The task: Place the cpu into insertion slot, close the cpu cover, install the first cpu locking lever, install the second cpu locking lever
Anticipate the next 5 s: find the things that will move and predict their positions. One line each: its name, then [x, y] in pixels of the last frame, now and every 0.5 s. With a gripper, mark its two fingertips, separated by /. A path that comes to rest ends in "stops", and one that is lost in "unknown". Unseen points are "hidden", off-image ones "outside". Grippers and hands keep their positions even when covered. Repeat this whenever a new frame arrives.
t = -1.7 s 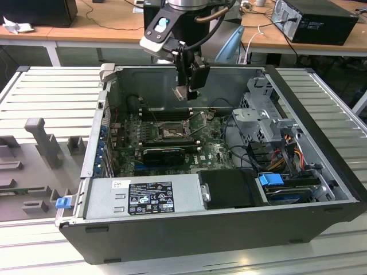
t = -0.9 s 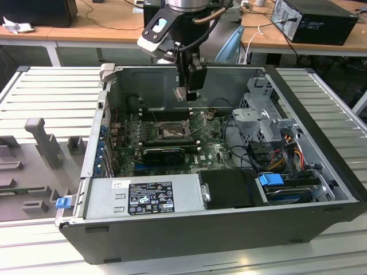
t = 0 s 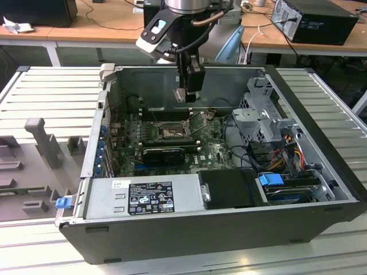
silver square CPU: [186, 95] [186, 95] [186, 95] [186, 96] [186, 96] [186, 97] [186, 97] [186, 98] [185, 101] [185, 105] [185, 108]
gripper: [190, 103]/[185, 91] [190, 103]/[185, 91] [190, 103]/[185, 91] [189, 104]/[185, 92] [189, 104]/[185, 92] [189, 105]/[185, 92] [189, 105]/[185, 93] [189, 106]/[185, 94] [189, 107]/[185, 95] [188, 113]/[184, 100] [187, 116]/[184, 104]

